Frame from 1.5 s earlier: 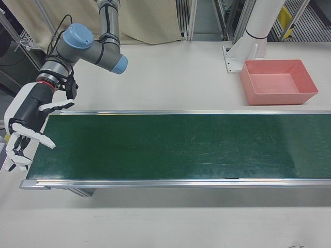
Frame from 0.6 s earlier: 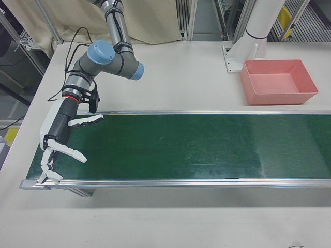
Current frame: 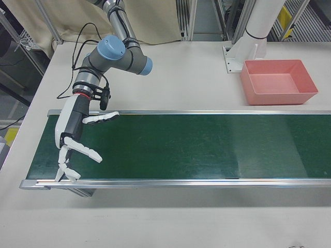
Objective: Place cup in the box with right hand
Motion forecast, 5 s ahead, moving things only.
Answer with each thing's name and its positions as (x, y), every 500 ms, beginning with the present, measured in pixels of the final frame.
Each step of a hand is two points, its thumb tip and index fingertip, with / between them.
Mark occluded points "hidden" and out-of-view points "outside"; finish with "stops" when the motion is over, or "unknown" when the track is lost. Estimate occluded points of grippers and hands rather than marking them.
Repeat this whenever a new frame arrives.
blue plastic cup: hidden hidden hidden hidden hidden hidden hidden (330, 147) (327, 147) (314, 147) (295, 146)
white five-fingered robot hand: (118, 114)/(101, 160) (138, 118)/(123, 161) (157, 121)/(144, 162) (176, 125)/(165, 163) (177, 124)/(167, 165) (178, 123)/(168, 166) (177, 124)/(167, 166) (176, 126)/(163, 168) (176, 127)/(163, 169) (179, 127)/(166, 168) (183, 127)/(172, 168)

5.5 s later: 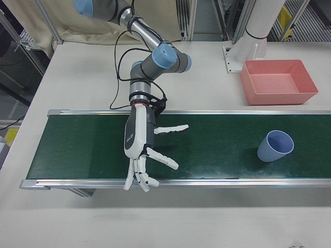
blue plastic cup: (275, 146) (256, 146) (236, 146) (217, 146) (198, 146) (179, 147) (165, 141) (162, 126) (192, 104) (235, 79) (278, 54)
white five-fingered robot hand: (188, 127)/(177, 167) (190, 126)/(180, 167) (191, 126)/(182, 166) (192, 127)/(183, 166) (188, 129)/(177, 166) (184, 132)/(171, 167) (180, 129)/(166, 163) (177, 115)/(163, 148) (202, 94)/(196, 123) (239, 69)/(244, 94) (275, 44)/(292, 65)

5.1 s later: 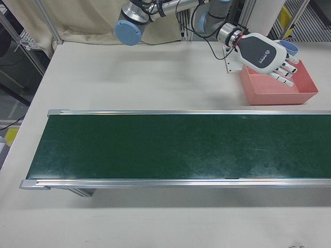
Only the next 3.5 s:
blue plastic cup: (283, 51) (290, 53) (290, 59) (288, 68) (286, 75) (285, 79) stops
white five-fingered robot hand: (279, 41)/(298, 62) (291, 41)/(300, 66) (292, 39)/(300, 67) (285, 36)/(298, 66) (265, 50)/(277, 79) (230, 81)/(235, 106) (137, 88)/(131, 115) (58, 81)/(44, 112)

